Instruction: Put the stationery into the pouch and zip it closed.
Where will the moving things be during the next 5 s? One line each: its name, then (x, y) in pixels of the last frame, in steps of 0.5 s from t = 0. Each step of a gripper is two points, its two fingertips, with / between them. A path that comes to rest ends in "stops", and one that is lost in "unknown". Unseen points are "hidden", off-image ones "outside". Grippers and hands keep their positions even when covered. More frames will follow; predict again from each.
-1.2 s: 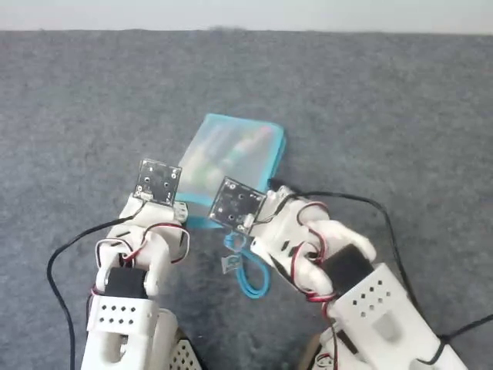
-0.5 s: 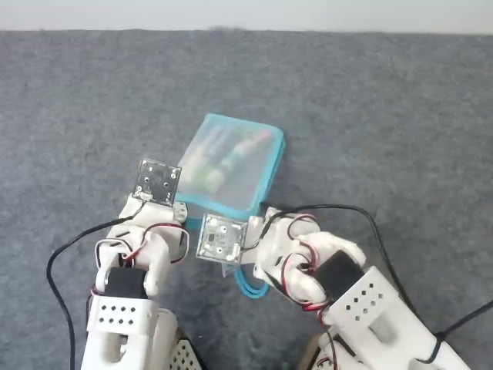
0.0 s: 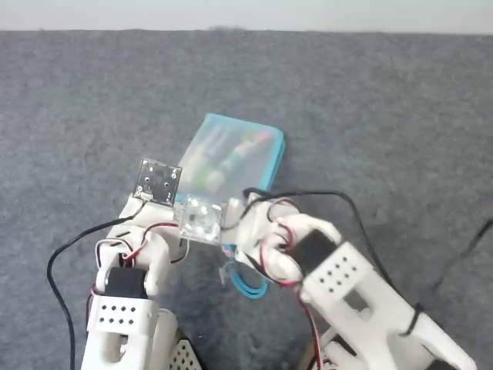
translucent blue zipper pouch: (227, 173) (230, 175) (238, 163) (246, 151) (250, 145) (237, 164) (238, 162) (242, 161) (246, 156) (251, 142) (256, 140)
left gripper: (171, 197)/(177, 198) (174, 197)/(180, 198) (185, 198)/(204, 204) (195, 199)/(228, 210) (205, 201)/(245, 214) (213, 205)/(233, 210) (192, 196)/(199, 198) (158, 187)/(165, 187) (139, 180)/(146, 180) (149, 178)/(156, 179) (165, 185)/(176, 187)
right gripper: (243, 230)/(267, 197) (243, 218)/(260, 198) (251, 201)/(264, 187) (259, 185)/(268, 176) (262, 176)/(267, 172) (245, 202)/(250, 197) (245, 206)/(251, 201) (253, 206)/(259, 201) (268, 196)/(274, 192) (287, 178)/(293, 174) (298, 173)/(304, 169)

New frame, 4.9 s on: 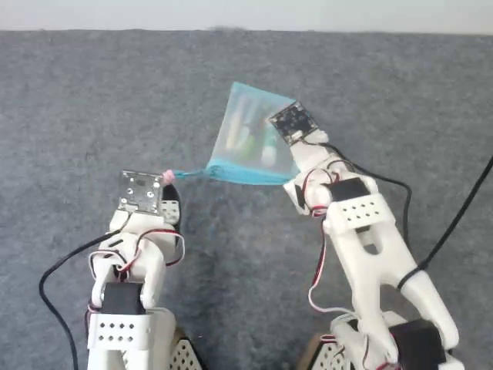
translucent blue zipper pouch: (257, 139) (255, 147) (253, 155) stops
left gripper: (163, 182)/(169, 183) (177, 195)/(201, 202) (191, 209)/(233, 221) (183, 205)/(240, 218) (161, 184)/(222, 194) (151, 169)/(214, 179) (152, 166)/(215, 177) (152, 166)/(215, 177) (152, 166)/(215, 177) (155, 215)/(219, 224) (156, 230)/(220, 239)
right gripper: (297, 172)/(303, 168) (302, 175)/(309, 172) (307, 179)/(315, 175) (310, 180)/(317, 177) (311, 179)/(318, 177) (310, 170)/(317, 167) (310, 158)/(316, 156) (312, 162)/(318, 160) (313, 187)/(319, 185) (338, 207)/(344, 206) (341, 215)/(347, 214)

